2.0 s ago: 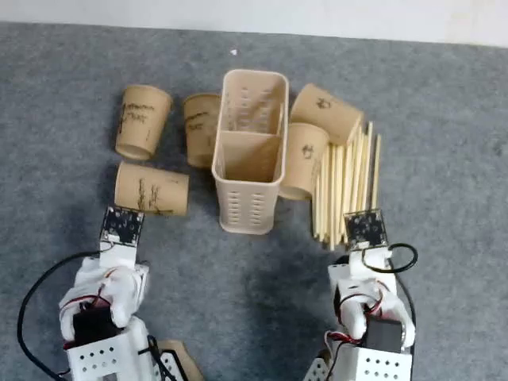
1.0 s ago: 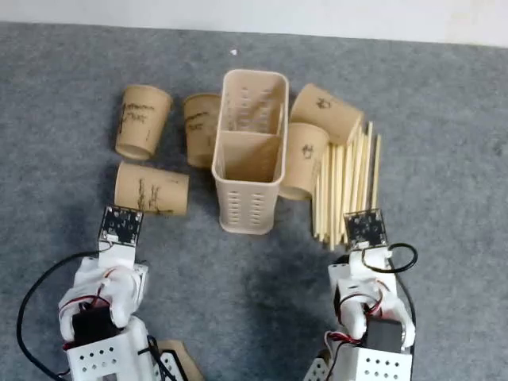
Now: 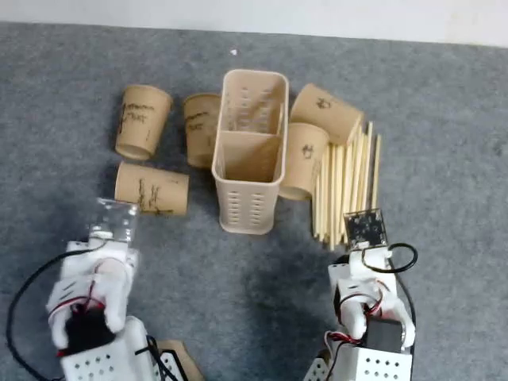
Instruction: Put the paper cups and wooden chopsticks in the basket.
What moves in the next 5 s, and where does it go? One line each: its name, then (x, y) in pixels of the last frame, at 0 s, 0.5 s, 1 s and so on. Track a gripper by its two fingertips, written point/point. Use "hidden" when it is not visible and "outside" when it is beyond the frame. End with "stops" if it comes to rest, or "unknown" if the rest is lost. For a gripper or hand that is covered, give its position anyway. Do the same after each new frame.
brown paper cup: (151, 190) (151, 190) (151, 191) (153, 190) (157, 174) (128, 131) (132, 80) (233, 81) (235, 87) (247, 98) (252, 102)
brown paper cup: (143, 121) (143, 121) (143, 121) (143, 121) (137, 120) (129, 117) hidden (74, 110) stops
left gripper: (121, 256)/(129, 257) (120, 230)/(140, 233) (119, 205)/(151, 210) (131, 189)/(167, 194) (156, 174)/(173, 184) (142, 136)/(148, 140) (151, 90)/(157, 94) (245, 90)/(251, 94) (240, 92)/(248, 97) (215, 83)/(237, 95) (99, 87)/(123, 89)

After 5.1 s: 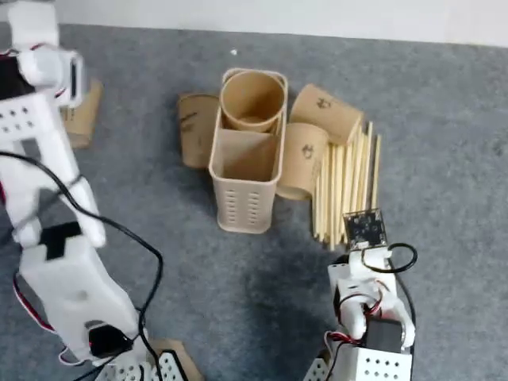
brown paper cup: (75, 110) (75, 110) (75, 110) (79, 127) (80, 141) (75, 146) (61, 162) (48, 178) (38, 176) (37, 176) (63, 191)
left gripper: (63, 89)/(87, 87) (49, 86)/(59, 85) (70, 86)/(78, 86) (80, 99)/(87, 100) (72, 107)/(80, 107) (54, 111)/(62, 110) (37, 131)/(44, 129) (19, 151)/(27, 148) (1, 158)/(8, 155) (0, 157)/(7, 153) (34, 170)/(40, 168)

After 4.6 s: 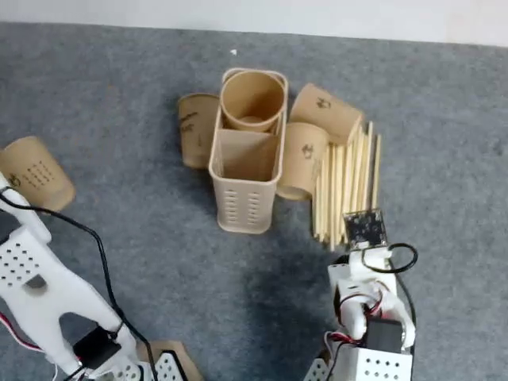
brown paper cup: (37, 175) (70, 195) (103, 214) (138, 202) (179, 144) (219, 86) (246, 64) (252, 94) stops
left gripper: (0, 156)/(6, 152) (42, 173)/(49, 172) (84, 189)/(91, 191) (123, 181)/(130, 185) (158, 137)/(165, 140) (192, 93)/(199, 95) (216, 75)/(223, 77) (224, 97)/(232, 99) (208, 86)/(231, 91) (181, 83)/(199, 87) (153, 81)/(167, 82)

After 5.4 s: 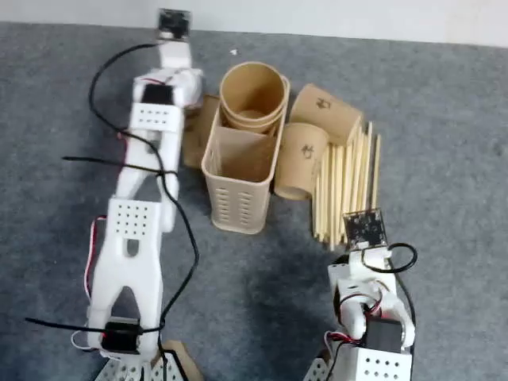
brown paper cup: (202, 131) (196, 161) (190, 171) (183, 168) (176, 165) (170, 163) (188, 76) (253, 87) (254, 104) (253, 98) (253, 94)
left gripper: (183, 94)/(195, 97) (187, 132)/(198, 135) (175, 140)/(187, 146) (167, 143)/(177, 148) (160, 146)/(167, 150) (152, 148)/(158, 152) (154, 83)/(161, 86) (217, 96)/(224, 98) (220, 109)/(228, 112) (221, 110)/(234, 114) (209, 102)/(229, 107)

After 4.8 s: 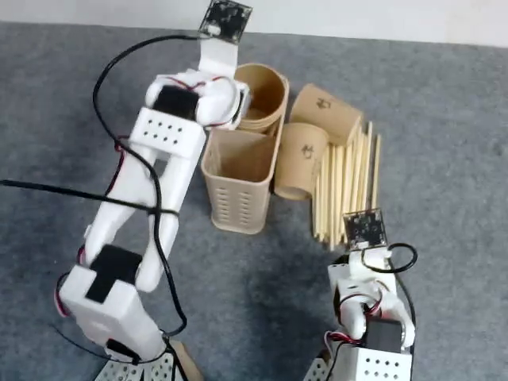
left gripper: (221, 111)/(238, 115) (191, 88)/(215, 94) (154, 111)/(180, 113) (145, 174)/(165, 175) (146, 198)/(164, 200) (148, 211)/(165, 213) (149, 221)/(166, 224) stops
right gripper: (346, 268)/(355, 268) (347, 268)/(356, 267) (372, 246)/(388, 246) (363, 173)/(383, 170) (348, 158)/(370, 156) (334, 162)/(359, 160) (322, 163)/(349, 160) (318, 150)/(345, 147) (308, 156)/(338, 155) (303, 169)/(334, 170) (300, 151)/(332, 151)

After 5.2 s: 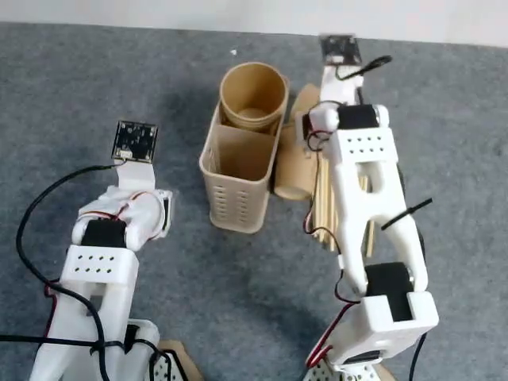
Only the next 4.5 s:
brown paper cup: (298, 160) (299, 166) (300, 171) (301, 170) (299, 163) (301, 165) (305, 181) (309, 198) (307, 214) (304, 221)
brown paper cup: (325, 114) (327, 108) (329, 101) (334, 90) (342, 77) (340, 79) (337, 82) (334, 86) stops
right gripper: (298, 137)/(330, 137) (299, 137)/(331, 137) (300, 137)/(331, 138) (296, 140)/(327, 140) (304, 143)/(335, 142) (298, 116)/(329, 115) (308, 143)/(333, 143) (318, 171)/(337, 171) (319, 209)/(335, 206) (316, 226)/(332, 221)

